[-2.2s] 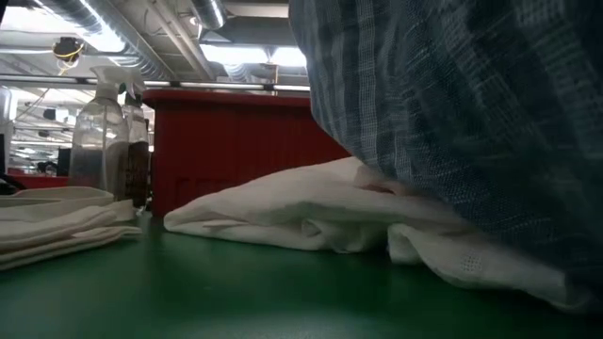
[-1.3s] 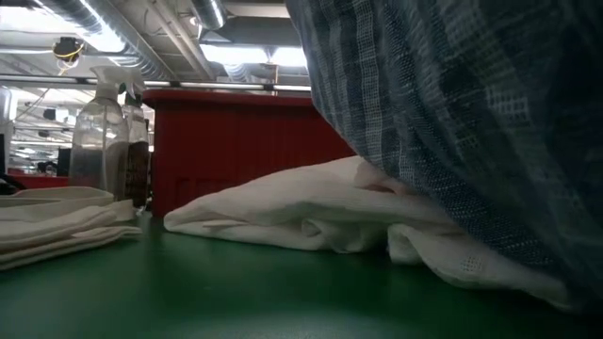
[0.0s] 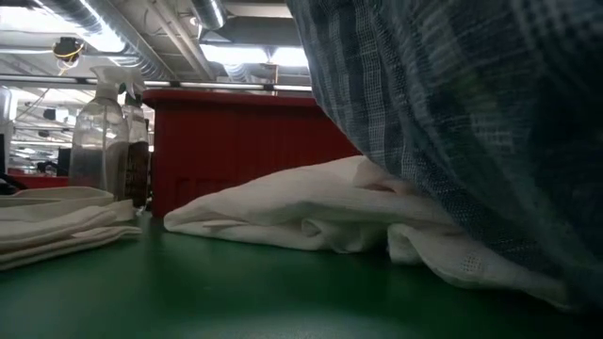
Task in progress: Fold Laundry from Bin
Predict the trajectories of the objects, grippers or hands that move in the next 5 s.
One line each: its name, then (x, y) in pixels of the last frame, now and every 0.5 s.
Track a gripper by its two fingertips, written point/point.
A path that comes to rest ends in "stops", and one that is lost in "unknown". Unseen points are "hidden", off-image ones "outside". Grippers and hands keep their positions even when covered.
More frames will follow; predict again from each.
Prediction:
blue plaid garment: (478, 127) (481, 128) (475, 133) (458, 139) (456, 140) (448, 139) (420, 137) (412, 137) (419, 133) (458, 111) (473, 93)
white garment: (386, 221) (386, 221) (386, 221) (386, 221) (386, 221) (387, 221) (390, 221) (391, 221) (392, 221) (395, 221) (399, 221)
robot's right gripper: outside outside outside outside/(344, 193) outside outside outside outside outside outside outside

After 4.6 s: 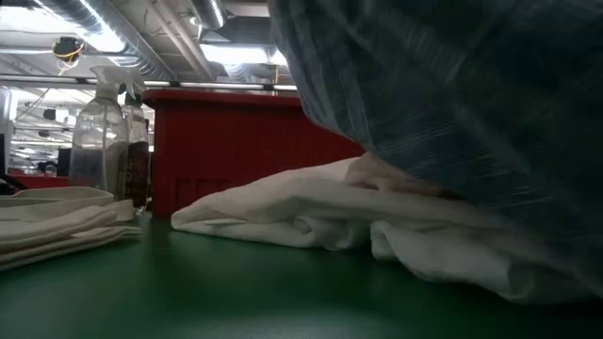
blue plaid garment: (466, 106) (475, 90) (484, 74) (448, 84) (418, 110) (414, 145) (410, 152) stops
robot's left gripper: outside outside outside (285, 22)/(285, 22) (227, 121)/(227, 121) (234, 149)/(234, 153) (224, 118)/(222, 125) (234, 108)/(234, 113) (254, 75)/(256, 76) (283, 53)/(288, 50) (317, 72)/(325, 72)
robot's right gripper: outside outside outside outside outside outside outside outside outside outside (531, 39)/(528, 53)

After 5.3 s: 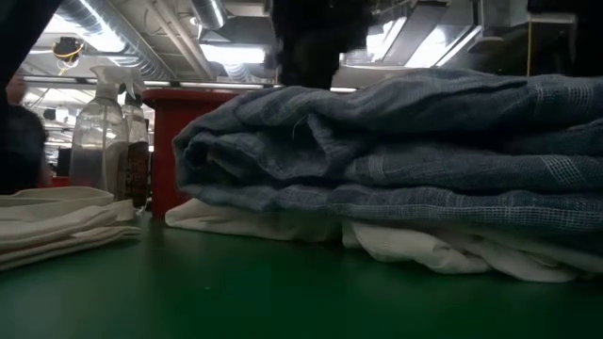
blue plaid garment: (405, 153) (415, 151) (419, 155) (419, 155) (416, 155) (412, 153) (409, 168) (407, 183) (409, 192) (429, 181) (438, 172)
white garment: (394, 229) (394, 229) (394, 229) (394, 229) (394, 229) (394, 230) (395, 232) (395, 234) (399, 235) (412, 228) (415, 223)
robot's left gripper: (313, 126)/(321, 128) (308, 199)/(316, 206) (298, 222)/(306, 229) (298, 224)/(307, 232) (300, 218)/(309, 226) (322, 149)/(331, 152) (317, 109)/(324, 107) (260, 136)/(261, 138) (229, 218)/(230, 228) (296, 172)/(304, 169) (300, 88)/(308, 77)
robot's right gripper: (537, 123)/(535, 128) (538, 210)/(537, 212) (549, 223)/(547, 224) (579, 243)/(572, 241) (581, 226)/(574, 226) (585, 129)/(573, 134) (565, 24)/(548, 52) outside/(568, 145) outside outside outside

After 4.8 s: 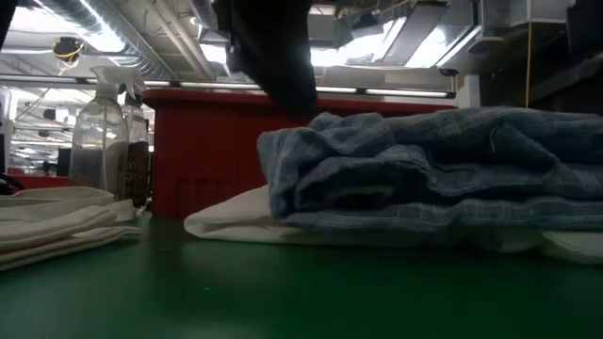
blue plaid garment: (438, 172) (438, 172) (438, 172) (440, 170) (440, 170) (440, 181) (441, 191) (440, 196) (437, 190) stops
robot's left gripper: (303, 119)/(311, 111) (315, 84)/(325, 78) (343, 136)/(357, 131) (381, 112)/(397, 102) (334, 109)/(345, 98) (362, 181)/(378, 179) (363, 200)/(379, 201) (363, 217)/(379, 220) (343, 116)/(356, 101) (240, 99)/(244, 95) (208, 179)/(209, 175)

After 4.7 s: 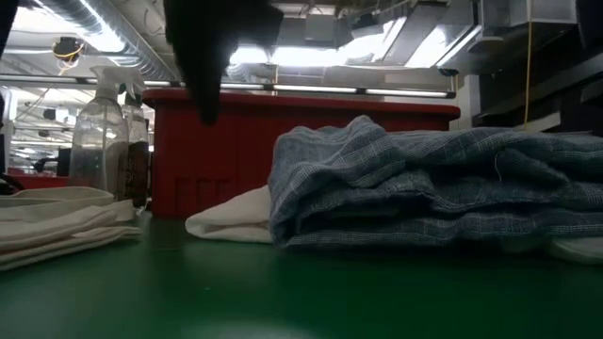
blue plaid garment: (436, 187) (436, 187) (436, 187) (437, 186) (440, 176) (443, 167) (439, 142) (424, 162) (415, 179) stops
white garment: (415, 226) (415, 226) (415, 226) (414, 226) (413, 223) (412, 221) (400, 218) (391, 221) stops
robot's left gripper: (208, 125)/(209, 124) (226, 187)/(228, 178) (250, 179)/(257, 168) (250, 181)/(260, 166) (280, 188)/(299, 166) (353, 127)/(355, 124) (314, 83)/(314, 83) (276, 140)/(277, 140) (256, 186)/(259, 187) (259, 154)/(268, 149) (257, 127)/(266, 123)

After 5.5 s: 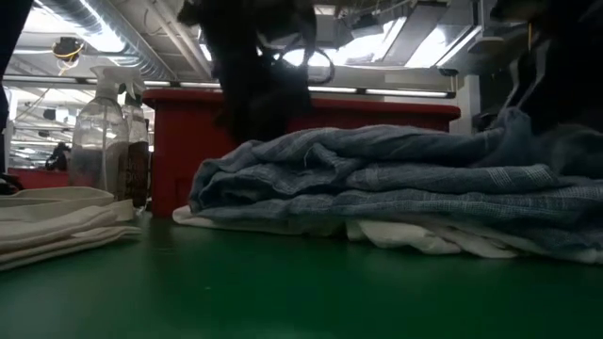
blue plaid garment: (412, 184) (415, 182) (419, 179) stops
robot's left gripper: (269, 175)/(281, 177) (281, 196)/(296, 195) (273, 176)/(286, 169) (292, 142)/(306, 128) (296, 140)/(311, 126) (296, 140)/(311, 126) (334, 109)/(348, 86) outside (323, 26)/(333, 13) (263, 98)/(274, 94) (260, 114)/(272, 110)
robot's right gripper: (507, 136)/(498, 136) (595, 198)/(568, 192) outside/(583, 171) (578, 101)/(550, 104) (577, 100)/(549, 104) (579, 100)/(551, 104) (580, 100)/(552, 104) (600, 100)/(566, 106) (562, 98)/(535, 100) (508, 107)/(490, 104) (460, 127)/(447, 120)

